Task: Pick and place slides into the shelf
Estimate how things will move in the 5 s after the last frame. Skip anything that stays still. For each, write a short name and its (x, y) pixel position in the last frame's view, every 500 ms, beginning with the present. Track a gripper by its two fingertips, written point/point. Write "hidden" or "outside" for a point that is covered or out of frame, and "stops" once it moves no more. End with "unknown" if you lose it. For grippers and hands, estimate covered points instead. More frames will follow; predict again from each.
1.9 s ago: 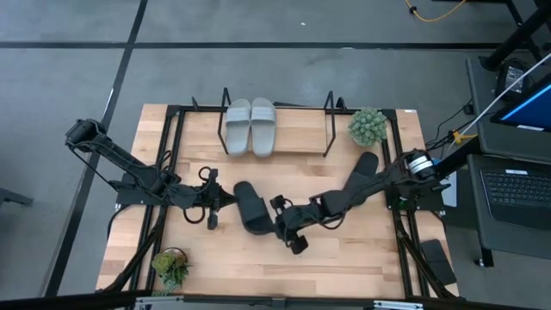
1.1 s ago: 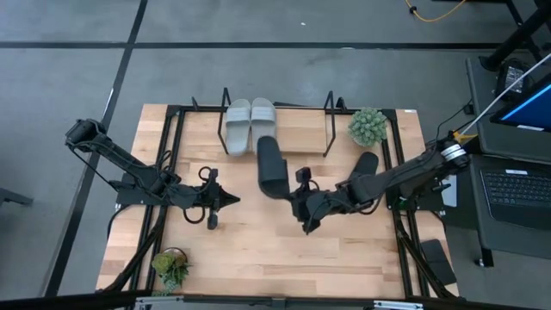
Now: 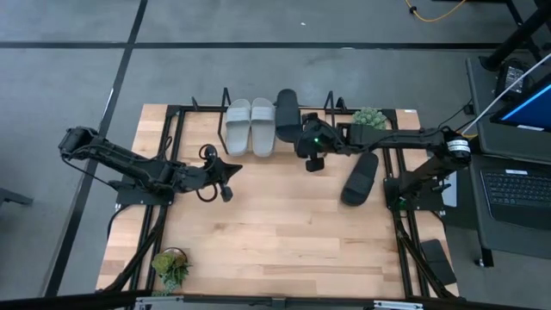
black slide sandal: (288, 116) (288, 119) (288, 121) (288, 124) (287, 127) (287, 129) stops
robot's right gripper: (296, 141)/(296, 140) (299, 139)/(299, 139) (296, 139)/(296, 139) (294, 147)/(294, 146) (294, 150)/(294, 150) (295, 153)/(294, 152) (295, 155)/(294, 152) (294, 156)/(292, 150) (302, 139)/(302, 139) (320, 154)/(320, 154) (341, 185)/(341, 185)

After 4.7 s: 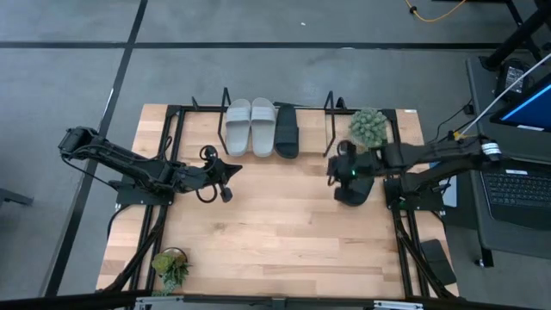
black slide sandal: (360, 180) (360, 180) (360, 180) (360, 180) (360, 180) (360, 179) (361, 179) (349, 182) (327, 184) (313, 172) (313, 142)
robot's right gripper: (327, 173)/(327, 173) (348, 194)/(348, 194) (356, 208)/(356, 208) (353, 213)/(355, 208) (353, 211)/(357, 202) (351, 208)/(356, 199) (351, 207)/(353, 202) (346, 208)/(347, 208) (329, 216)/(329, 215) (317, 204)/(317, 203) (316, 171)/(316, 170)

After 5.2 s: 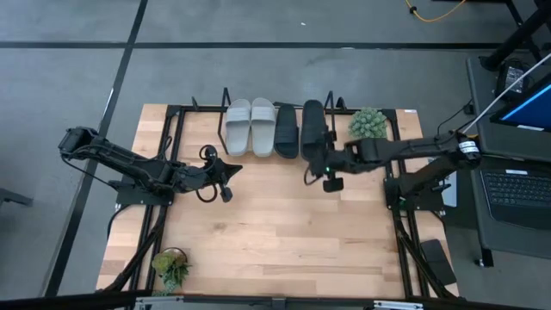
robot's right gripper: (317, 161)/(317, 160) (317, 153)/(317, 152) (316, 157)/(316, 156) (315, 156)/(315, 155) (314, 160)/(314, 159) (314, 158)/(314, 157) (314, 160)/(313, 159) (313, 161)/(313, 158) (313, 163)/(312, 154) (310, 157)/(310, 151) (310, 152)/(310, 152)

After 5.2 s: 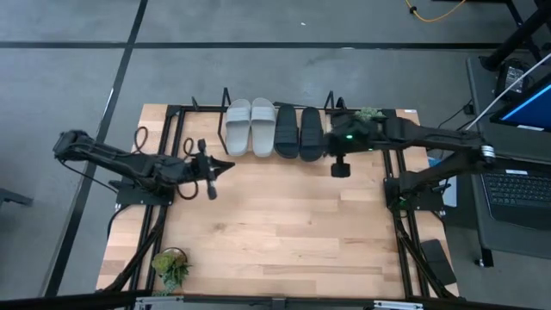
robot's left gripper: (236, 164)/(236, 164) (220, 159)/(220, 159) (222, 168)/(222, 168) (218, 169)/(218, 169) stops
robot's right gripper: (318, 149)/(318, 149) (322, 162)/(322, 162) (322, 176)/(322, 176) (323, 176)/(323, 175) (336, 165)/(336, 165) (344, 165)/(344, 165) (340, 165)/(340, 165) (340, 167)/(340, 167) (340, 167)/(340, 167) (341, 176)/(341, 176) (346, 182)/(346, 182)

